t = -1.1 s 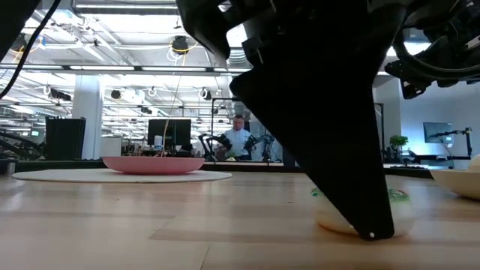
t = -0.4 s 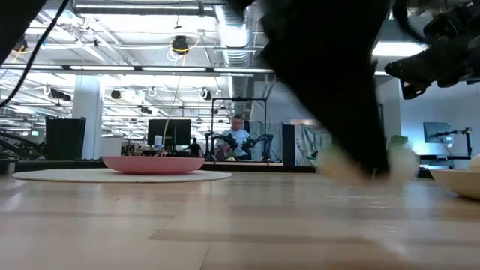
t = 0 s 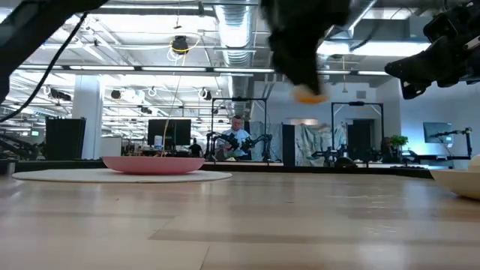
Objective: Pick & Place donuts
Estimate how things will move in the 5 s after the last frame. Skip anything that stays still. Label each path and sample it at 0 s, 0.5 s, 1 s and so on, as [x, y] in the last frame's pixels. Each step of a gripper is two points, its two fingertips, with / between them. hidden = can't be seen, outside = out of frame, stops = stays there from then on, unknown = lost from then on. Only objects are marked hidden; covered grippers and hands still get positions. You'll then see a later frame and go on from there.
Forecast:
white frosted donut with green decoration: [311, 93] [241, 133] [183, 134] [138, 145] hidden hidden hidden hidden hidden hidden hidden
robot's left gripper: [319, 101]/[324, 95] [242, 135]/[246, 137] [188, 124]/[196, 126] [128, 148]/[138, 152] [128, 152]/[141, 156] [161, 135]/[174, 136] [193, 88]/[193, 88] [150, 78]/[150, 78] [130, 67]/[130, 67] [117, 62]/[117, 62] [116, 63]/[116, 63]

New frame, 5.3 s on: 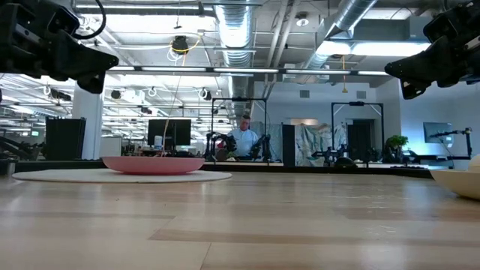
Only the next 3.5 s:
robot's right gripper: [386, 72]/[386, 72] [386, 72]/[386, 72] [386, 72]/[386, 73] [388, 77]/[388, 77] [394, 87]/[394, 87] stops

